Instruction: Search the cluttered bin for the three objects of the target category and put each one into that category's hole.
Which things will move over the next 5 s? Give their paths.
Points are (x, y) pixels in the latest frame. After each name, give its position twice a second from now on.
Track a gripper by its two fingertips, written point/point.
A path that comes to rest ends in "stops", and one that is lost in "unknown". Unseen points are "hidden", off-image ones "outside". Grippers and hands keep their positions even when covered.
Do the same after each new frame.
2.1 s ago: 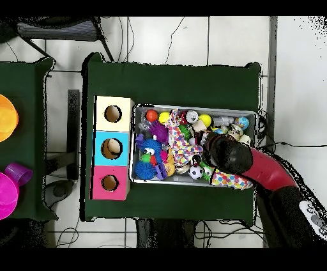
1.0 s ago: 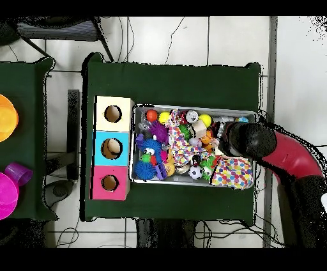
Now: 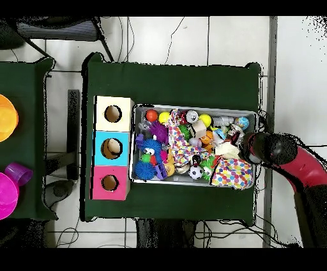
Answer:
gripper: (231, 139)/(239, 143) (228, 142)/(236, 146) (230, 141)/(238, 145) (230, 140)/(238, 144) (230, 134)/(238, 138) (226, 134)/(235, 138) (217, 138)/(225, 143) (210, 138)/(217, 143) (210, 138)/(217, 143) (209, 138)/(217, 142) (212, 139)/(216, 141)

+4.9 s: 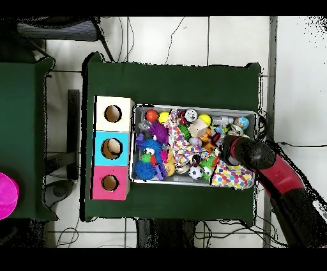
crumpled plastic bottle with blue label: (218, 135) (218, 135) (220, 132) (225, 131) (218, 138) (201, 153) (175, 170) (147, 183) (121, 190) (98, 195) (81, 200)
gripper: (212, 139)/(216, 141) (212, 137)/(216, 139) (216, 136)/(216, 136) (222, 134)/(222, 134) (217, 140)/(218, 140) (199, 155)/(199, 155) (174, 173)/(175, 173) (148, 187)/(148, 187) (124, 192)/(124, 192) (100, 195)/(100, 195) (89, 201)/(89, 201)

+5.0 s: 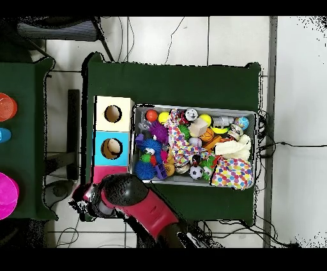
crumpled plastic bottle with blue label: (81, 200) (77, 198) (76, 189) (75, 179) (78, 172) (85, 168) (96, 163) (102, 161) hidden hidden (115, 147)
gripper: (89, 201)/(89, 201) (85, 198)/(85, 198) (84, 188)/(84, 188) (83, 178)/(83, 178) (87, 169)/(87, 169) (93, 166)/(93, 166) (101, 164)/(101, 164) (104, 161)/(104, 161) (99, 158)/(109, 163) (98, 158)/(108, 163) (114, 161)/(125, 165)

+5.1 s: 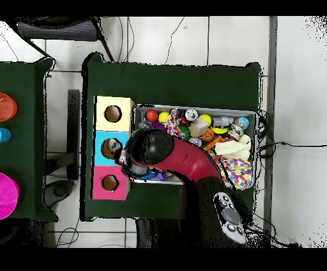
gripper: (121, 162)/(131, 165) (149, 157)/(160, 160) (172, 142)/(182, 146) (179, 141)/(188, 145) (165, 135)/(175, 139) (149, 127)/(159, 130) (150, 124)/(159, 128) (151, 124)/(159, 128) (147, 119)/(156, 123) (142, 119)/(151, 123) (143, 119)/(151, 122)

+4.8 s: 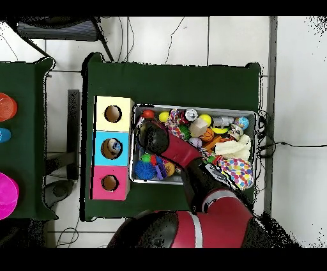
gripper: (143, 119)/(151, 122) (143, 119)/(151, 122) (146, 124)/(146, 124) (149, 126)/(149, 126) (150, 130)/(150, 130) (151, 133)/(151, 133) (152, 133)/(152, 133) (151, 140)/(151, 140) (152, 141)/(161, 144) (153, 133)/(161, 137) (150, 134)/(158, 138)

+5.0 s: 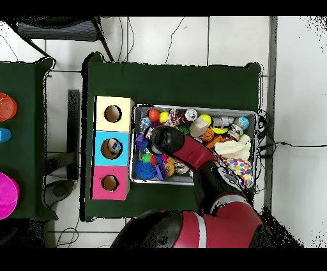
gripper: (149, 134)/(158, 138) (149, 134)/(158, 137) (147, 132)/(155, 136) (144, 130)/(153, 133) (143, 128)/(152, 132) (141, 122)/(150, 126) (142, 122)/(150, 126) (143, 125)/(151, 128) (142, 135)/(151, 138) (145, 137)/(153, 140) (148, 132)/(156, 136)

